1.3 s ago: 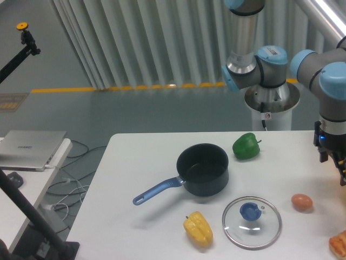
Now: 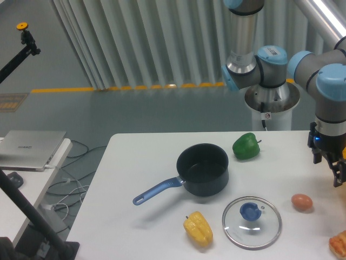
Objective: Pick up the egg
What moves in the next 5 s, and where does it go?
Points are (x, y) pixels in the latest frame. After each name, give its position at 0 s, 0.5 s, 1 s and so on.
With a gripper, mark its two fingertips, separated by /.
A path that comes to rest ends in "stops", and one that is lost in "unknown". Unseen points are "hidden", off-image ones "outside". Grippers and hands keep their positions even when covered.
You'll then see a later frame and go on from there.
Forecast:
gripper: (317, 162)/(337, 186) (313, 165)/(336, 187) (304, 173)/(328, 196) (294, 185)/(314, 208) (291, 190)/(307, 213) (294, 190)/(305, 211) (296, 191)/(305, 209) (297, 192)/(305, 208) (298, 193)/(307, 208) (299, 195)/(307, 206) (299, 195)/(308, 205)

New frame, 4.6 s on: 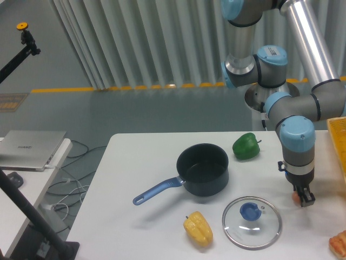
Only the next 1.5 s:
brown egg: (302, 199) (302, 199) (308, 193) (315, 184)
gripper: (299, 195)/(307, 206) (299, 195)/(308, 205) (304, 190)/(313, 201) (311, 181)/(320, 193)

